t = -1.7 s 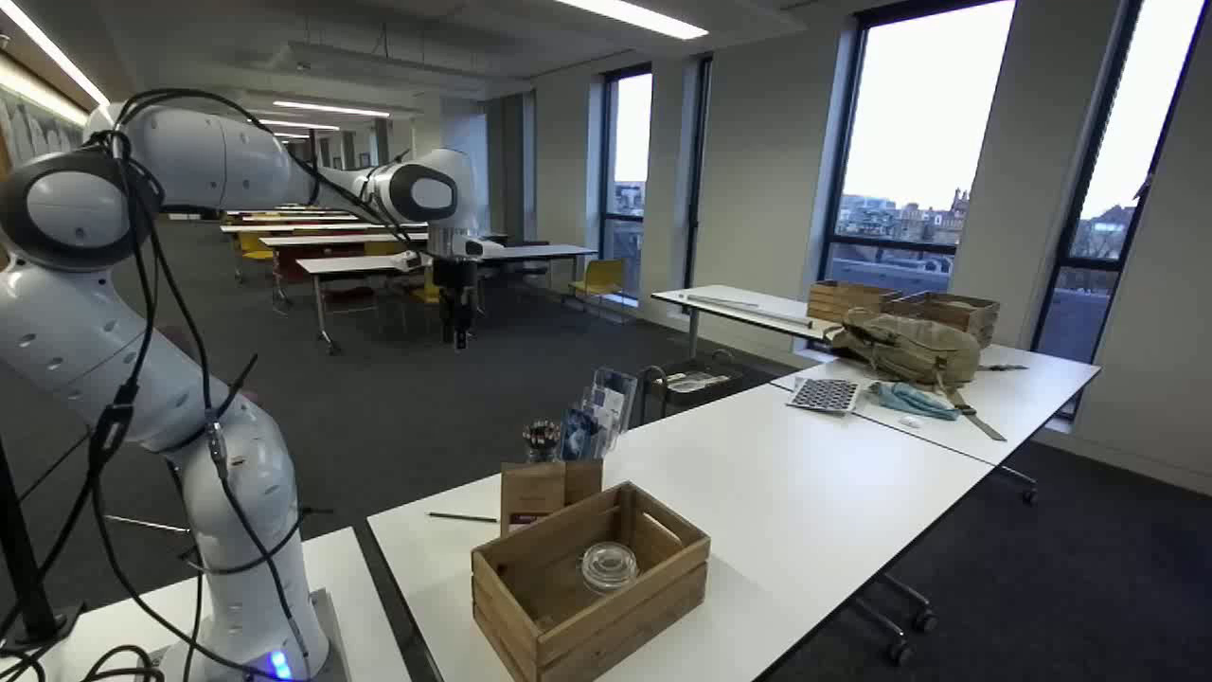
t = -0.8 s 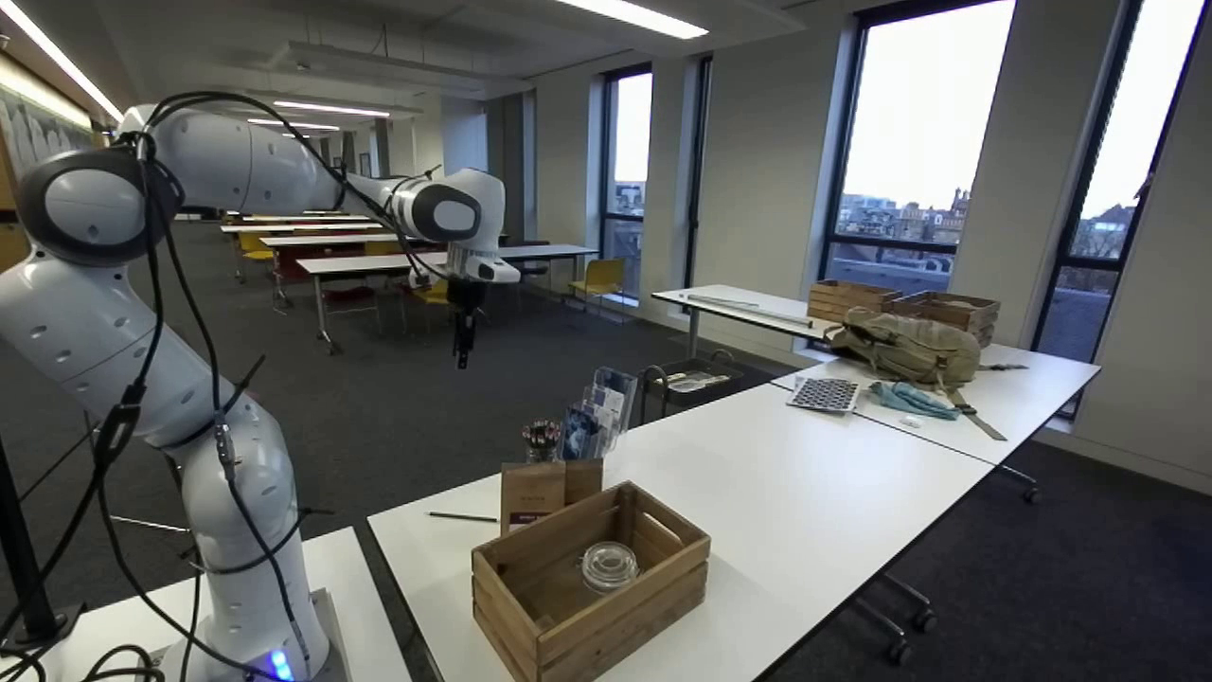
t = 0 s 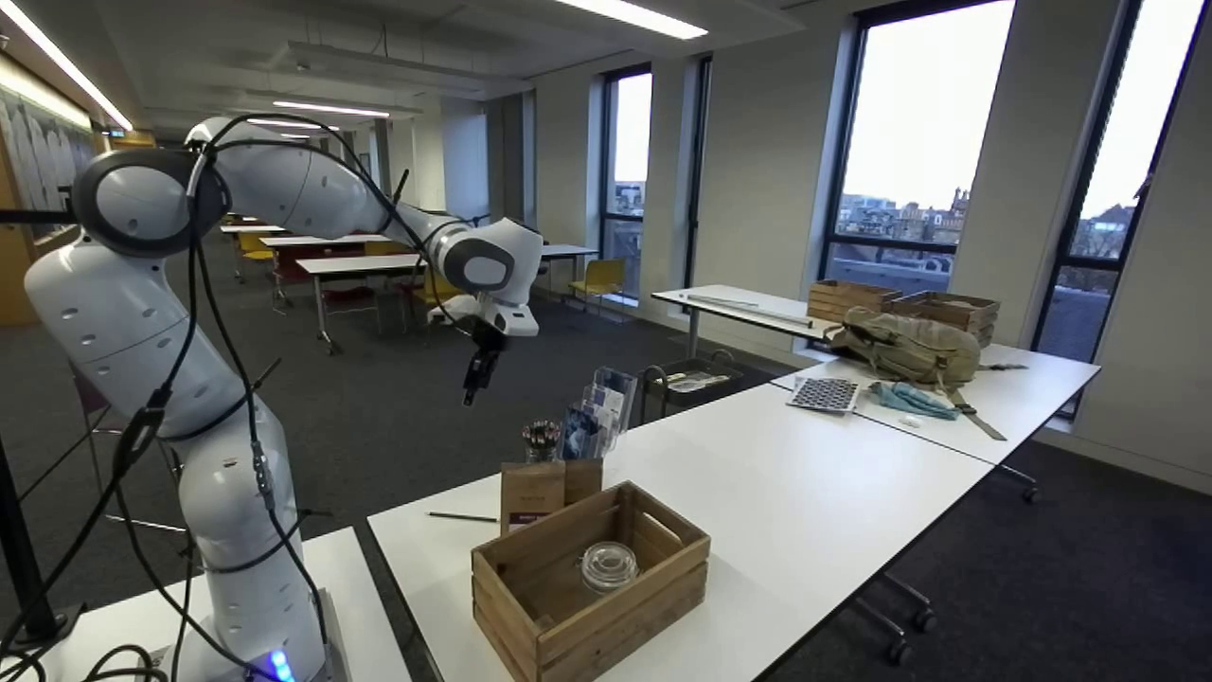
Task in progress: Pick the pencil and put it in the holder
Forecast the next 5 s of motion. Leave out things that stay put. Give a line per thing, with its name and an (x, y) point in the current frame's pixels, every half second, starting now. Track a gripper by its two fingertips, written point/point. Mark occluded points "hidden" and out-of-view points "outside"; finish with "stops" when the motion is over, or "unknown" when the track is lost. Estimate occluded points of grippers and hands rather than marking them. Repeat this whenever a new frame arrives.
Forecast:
gripper: (470, 406)/(484, 389) (466, 412)/(477, 394) (460, 450)/(470, 432) (451, 478)/(462, 459) (452, 476)/(463, 457) (454, 489)/(466, 472) (467, 517)/(479, 499) (475, 518)/(486, 500) (487, 515)/(501, 495) (476, 526)/(493, 509) (466, 514)/(482, 496)

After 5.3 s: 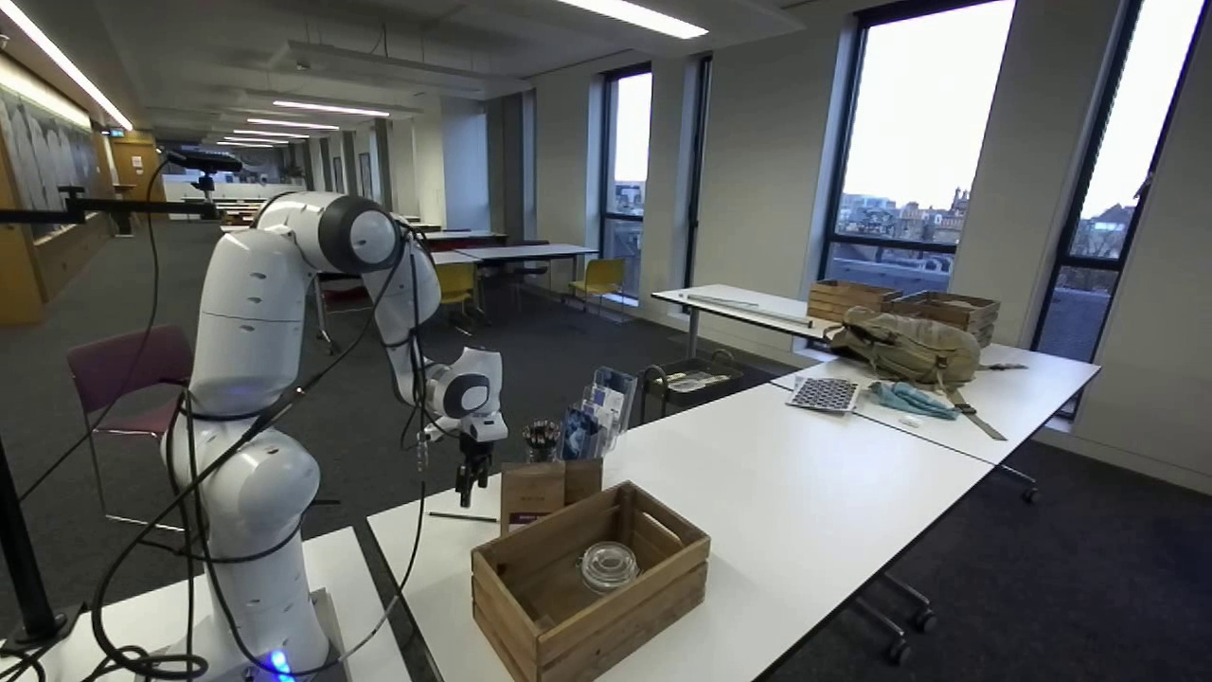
gripper: (467, 505)/(483, 486) (473, 502)/(489, 482) (474, 521)/(489, 501) (471, 522)/(486, 501) stops

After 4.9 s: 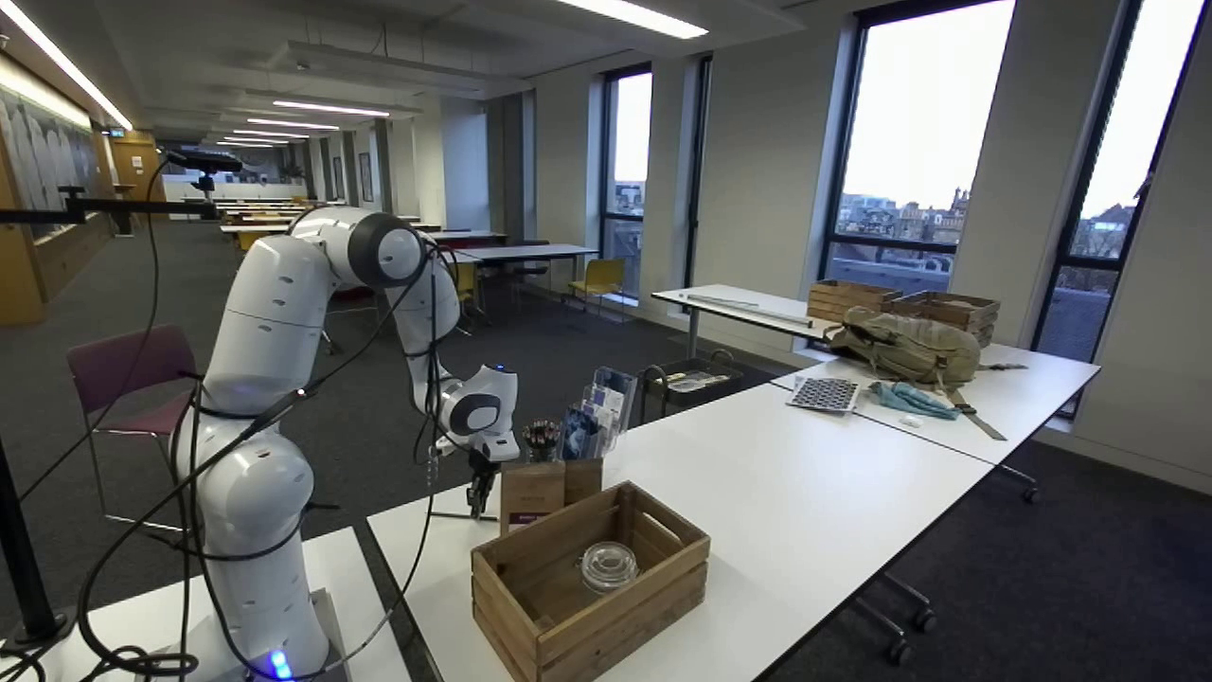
dark pencil: (464, 517) (464, 517) (464, 517) (465, 516) (466, 515) (466, 508) (463, 488) (461, 455) (476, 424) (494, 419) (512, 415)
gripper: (477, 516)/(481, 510) (473, 520)/(485, 502) (472, 525)/(485, 508) (480, 518)/(483, 513) (482, 517)/(483, 515) (481, 511)/(482, 510) (477, 490)/(478, 489) (477, 455)/(478, 454) (491, 413)/(492, 412) (513, 404)/(515, 403) (531, 395)/(533, 394)

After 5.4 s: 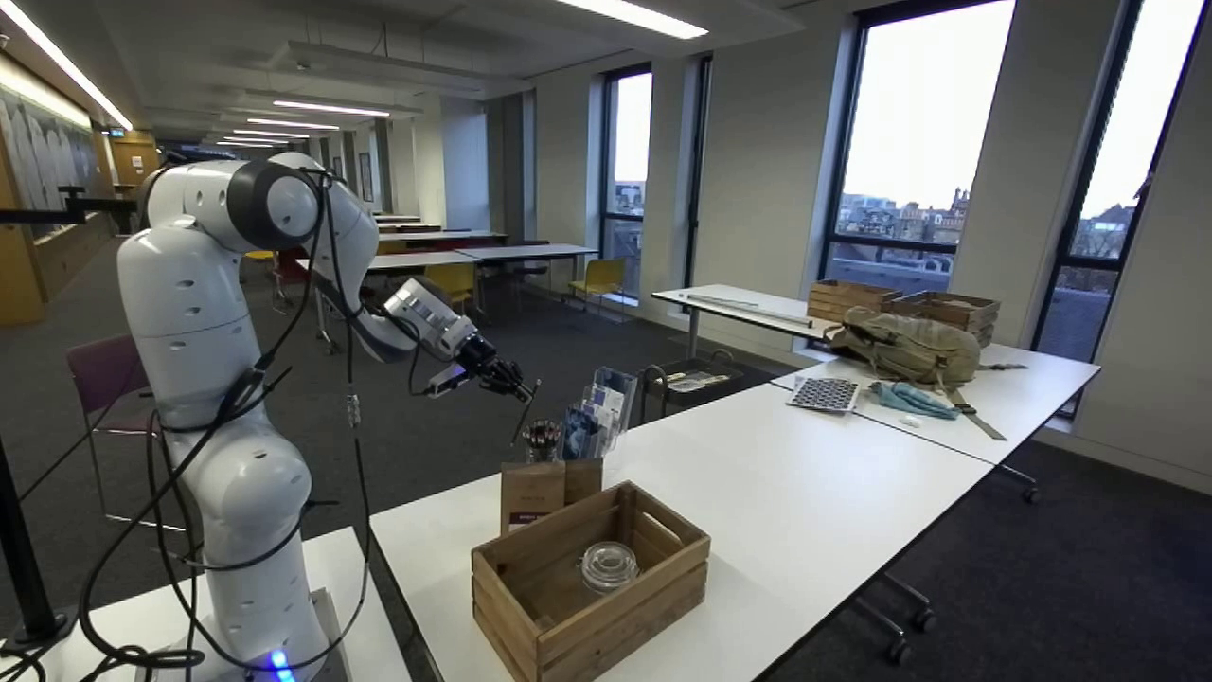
dark pencil: (526, 411) (531, 408) (535, 402) (538, 395) (541, 392) (543, 389) (543, 393) (542, 398) (537, 396) (500, 382) (492, 392)
gripper: (531, 399)/(533, 398) (537, 394)/(538, 393) (541, 388)/(542, 387) (543, 381)/(544, 380) (546, 378)/(547, 377) (548, 374)/(549, 373) (547, 378)/(548, 377) (547, 383)/(547, 382) (546, 383)/(546, 382) (500, 369)/(500, 368) (497, 378)/(497, 377)

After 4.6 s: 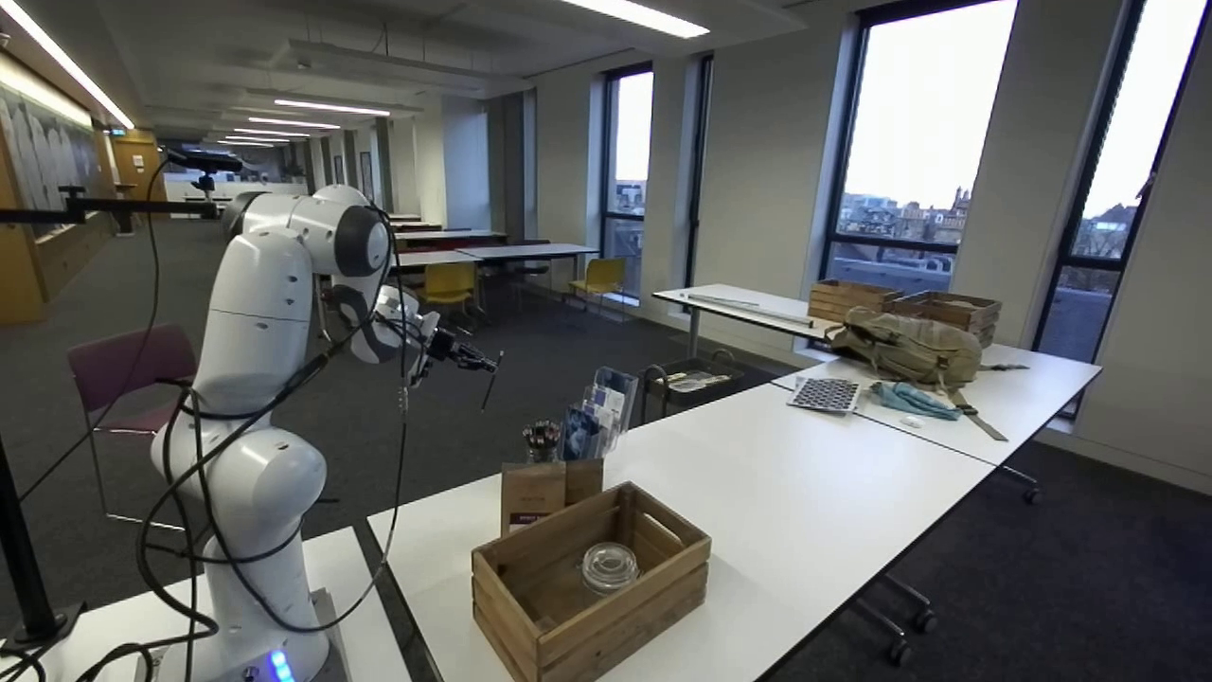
dark pencil: (492, 379) (492, 396) (483, 421) (466, 429) (439, 422) (444, 404) (454, 405) (454, 393) (451, 394) (451, 394) (486, 353)
gripper: (497, 368)/(497, 367) (499, 385)/(500, 384) (496, 409)/(497, 408) (482, 428)/(482, 428) (458, 420)/(458, 420) (464, 397)/(464, 397) (472, 394)/(473, 394) (464, 381)/(465, 380) (459, 380)/(460, 379) (459, 381)/(460, 380) (490, 344)/(491, 344)

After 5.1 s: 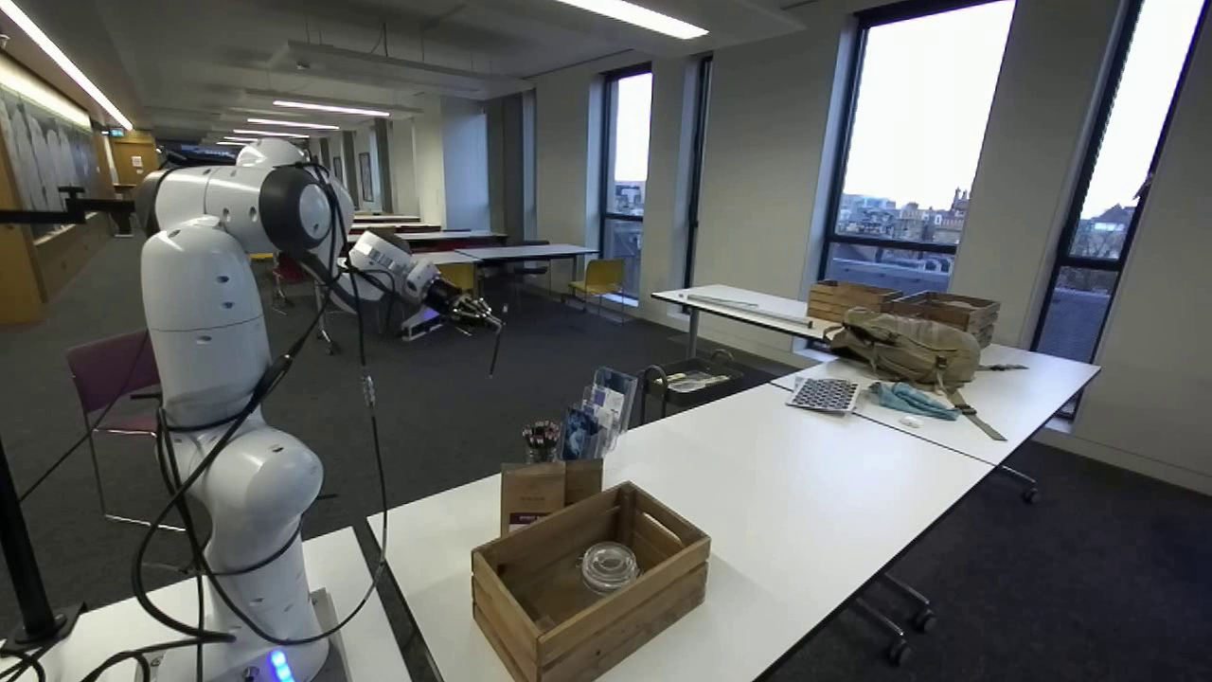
dark pencil: (498, 339) (534, 336) (553, 358) (553, 376) (551, 392) (542, 398) (540, 398) (561, 389) (561, 400) (561, 398) (553, 385)
gripper: (502, 328)/(503, 328) (537, 321)/(538, 320) (557, 346)/(558, 345) (558, 364)/(559, 363) (557, 379)/(558, 378) (547, 384)/(548, 383) (546, 382)/(548, 381) (563, 375)/(564, 374) (564, 385)/(565, 385) (562, 384)/(564, 383) (555, 371)/(556, 370)

